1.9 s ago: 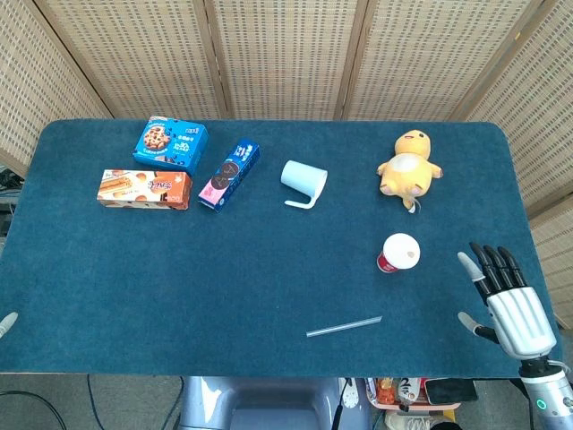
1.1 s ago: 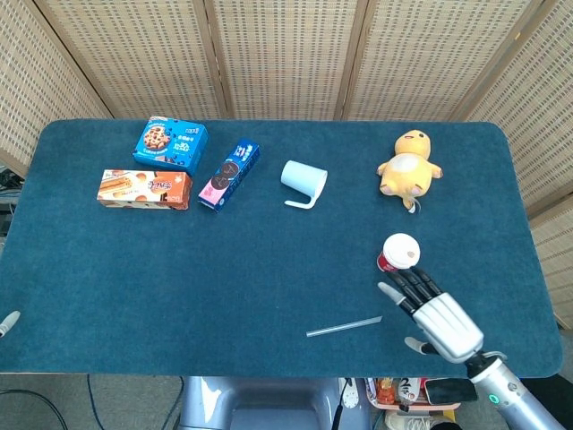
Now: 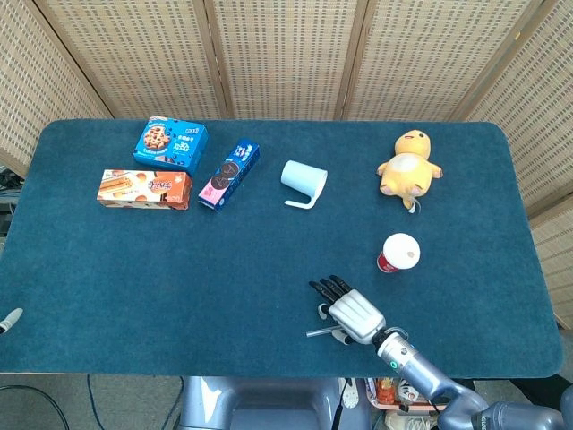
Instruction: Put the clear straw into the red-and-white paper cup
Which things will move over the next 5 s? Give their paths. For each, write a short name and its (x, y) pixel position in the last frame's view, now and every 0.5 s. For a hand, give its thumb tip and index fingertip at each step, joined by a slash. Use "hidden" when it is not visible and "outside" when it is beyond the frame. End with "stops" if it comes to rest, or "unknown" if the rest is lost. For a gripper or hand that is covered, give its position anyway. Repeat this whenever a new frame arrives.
clear straw: (344, 326) (344, 326) (344, 327) (344, 327) (337, 321) (328, 284) (340, 241) (357, 217) (387, 219) (392, 228) (395, 233)
right robot hand: (334, 331)/(323, 317) (336, 336)/(327, 324) (336, 333)/(331, 326) (337, 332)/(333, 326) (332, 327)/(328, 321) (320, 290)/(317, 283) (332, 244)/(329, 236) (352, 219)/(351, 211) (382, 222)/(381, 213) (389, 230)/(388, 223) (392, 236)/(391, 228)

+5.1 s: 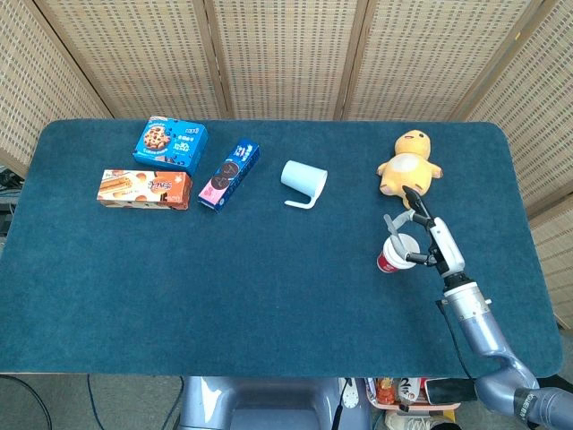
clear straw: (396, 234) (395, 233) (394, 233) (394, 234) (393, 235) (394, 237) (394, 239) (396, 238) (401, 238) (403, 238) (409, 240)
right robot hand: (392, 236)/(391, 228) (390, 236)/(389, 228) (391, 235)/(390, 227) (391, 236)/(391, 228) (390, 238)/(389, 230) (392, 241)/(391, 233) (393, 242)/(392, 235) (396, 241)/(394, 235) (399, 241)/(398, 234) stops
left robot hand: outside outside outside (1, 301)/(0, 253) (3, 301)/(0, 253) (5, 301)/(0, 253) (8, 301)/(0, 253) (10, 301)/(0, 253) (11, 301)/(0, 253) (16, 301)/(0, 253) (17, 303)/(0, 255)

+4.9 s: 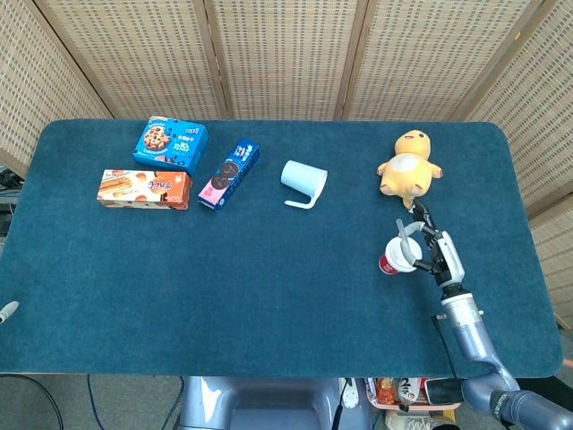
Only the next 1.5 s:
clear straw: (405, 238) (428, 249) (414, 257) (408, 261)
right robot hand: (403, 243)/(401, 235) (395, 251)/(396, 232) (397, 250)/(401, 219) (406, 259)/(416, 204)

